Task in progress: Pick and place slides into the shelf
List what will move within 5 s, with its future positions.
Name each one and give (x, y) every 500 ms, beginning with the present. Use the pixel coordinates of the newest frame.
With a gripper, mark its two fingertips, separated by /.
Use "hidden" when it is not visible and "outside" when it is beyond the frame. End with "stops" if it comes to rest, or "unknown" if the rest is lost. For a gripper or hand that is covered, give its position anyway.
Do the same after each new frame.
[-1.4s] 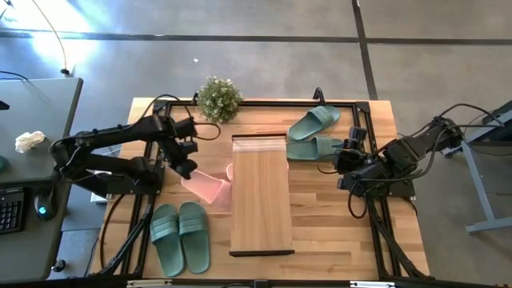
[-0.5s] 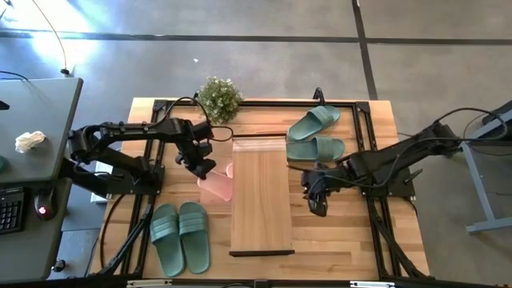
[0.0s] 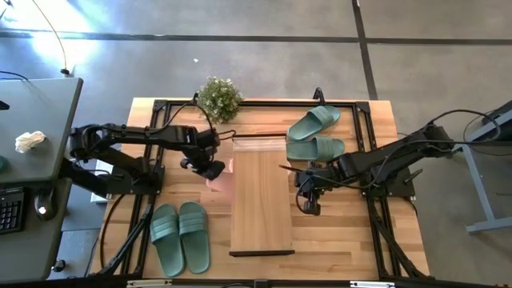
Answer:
pink slide: (234, 188) (240, 188) (246, 187) (251, 187) (251, 187) (251, 187) (251, 187) (251, 187) (252, 187) (254, 187) (257, 186)
robot's left gripper: (212, 179)/(213, 180) (221, 187)/(223, 188) (225, 182)/(229, 185) (225, 177)/(229, 183) (213, 179)/(214, 187) (212, 185)/(211, 191) (217, 187)/(216, 193) (212, 188)/(210, 192) (221, 181)/(219, 186) (227, 180)/(225, 185) (228, 181)/(226, 186)
robot's right gripper: (299, 195)/(299, 194) (297, 195)/(297, 193) (297, 194)/(297, 193) (296, 194)/(296, 193) (307, 187)/(307, 186) (308, 206)/(308, 206) (289, 206)/(289, 206) (284, 205)/(284, 205) (283, 204)/(283, 204) (284, 198)/(284, 198) (287, 190)/(287, 190)

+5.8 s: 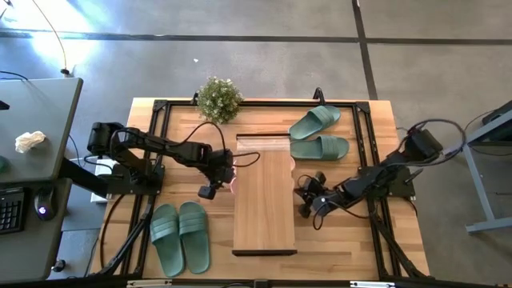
robot's right gripper: (294, 191)/(294, 191) (308, 177)/(308, 177) (303, 167)/(303, 167) (297, 167)/(297, 167) (296, 167)/(296, 167) (296, 166)/(296, 166) (297, 166)/(297, 166) (292, 167)/(292, 167) (297, 177)/(297, 177) (294, 193)/(294, 193) (292, 188)/(292, 188)

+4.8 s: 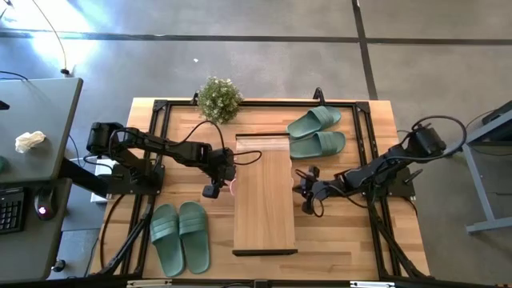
robot's left gripper: (230, 180)/(228, 185) (229, 180)/(227, 186) (220, 172)/(219, 177) (209, 176)/(208, 182) (206, 210)/(203, 216) (194, 220)/(192, 227) (186, 220)/(186, 227) (186, 226)/(185, 234) (173, 231)/(171, 243) (164, 231)/(163, 242) (163, 225)/(164, 234)
robot's right gripper: (292, 190)/(292, 190) (292, 187)/(292, 187) (292, 187)/(292, 187) (295, 188)/(295, 188) (301, 184)/(301, 184) (303, 183)/(303, 183) stops

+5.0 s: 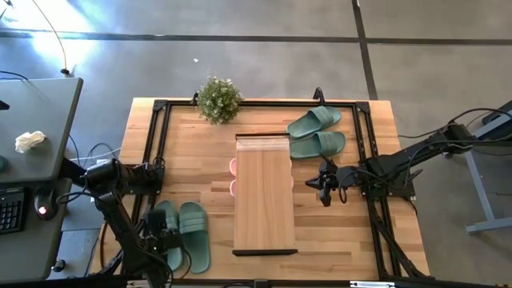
green slide: (168, 235) (166, 235) (173, 241) (177, 247) (182, 253) (192, 254) (206, 246) (227, 206) (243, 189) (246, 188) (249, 186)
green slide: (194, 237) (194, 237) (202, 238) (206, 239) stops
robot's left gripper: (163, 225)/(164, 234) (161, 225)/(161, 226) (165, 228)/(165, 228) (175, 232)/(175, 232) (183, 239)/(183, 239) (194, 242)/(194, 242) (208, 231)/(208, 231) (229, 192)/(229, 192) (244, 180)/(244, 180) (249, 179)/(249, 179) (253, 179)/(253, 180)
robot's right gripper: (305, 183)/(305, 183) (305, 183)/(305, 183) (306, 183)/(306, 183) (306, 183)/(306, 183) (304, 187)/(304, 187) (306, 181)/(306, 181) (321, 180)/(321, 180) (324, 177)/(323, 177) (293, 162)/(293, 165) (278, 170)/(279, 172) (277, 170)/(278, 172)

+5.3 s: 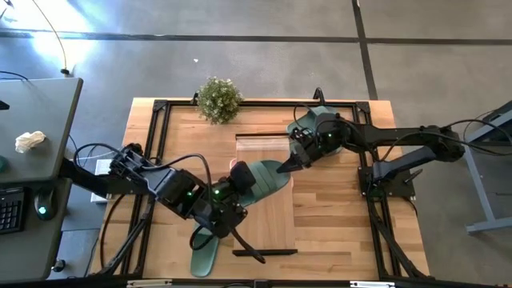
green slide: (250, 186) (259, 173) (305, 158) (328, 174) (345, 191) (331, 191) (324, 195) (314, 205) (304, 211) (294, 213) (285, 214)
robot's left gripper: (254, 180)/(252, 181) (247, 180)/(241, 187) (234, 174)/(228, 183) stops
robot's right gripper: (278, 171)/(278, 171) (288, 158)/(288, 158) (331, 148)/(331, 148) (373, 153)/(373, 153) (365, 178)/(365, 178) (354, 178)/(354, 178) (344, 183)/(344, 183) (338, 194)/(338, 194) (328, 208)/(328, 208) (316, 215)/(318, 215) (307, 213)/(312, 213)

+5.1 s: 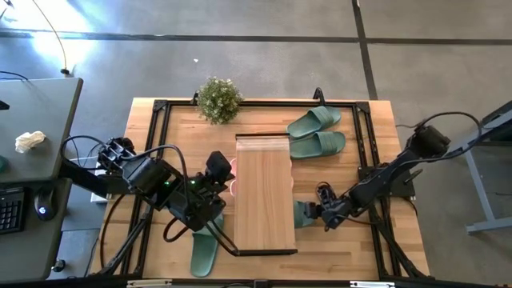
green slide: (283, 214) (278, 215) (272, 215) stops
robot's left gripper: (233, 177)/(227, 185) (233, 177)/(227, 185) (233, 177)/(227, 185) (232, 178)/(227, 187) (228, 194)/(222, 203) (222, 209)/(214, 218) (201, 229)/(193, 238) (190, 225)/(185, 234) (197, 241)/(195, 250) (201, 230)/(198, 239) (206, 223)/(203, 231)
robot's right gripper: (304, 213)/(310, 213) (297, 212)/(303, 213) (293, 207)/(299, 208) (291, 209)/(296, 209) (293, 209)/(299, 208) (302, 206)/(307, 203) (312, 206)/(313, 203) (318, 195)/(318, 192) (317, 192)/(317, 189) (316, 190)/(316, 186) (315, 186)/(315, 182)

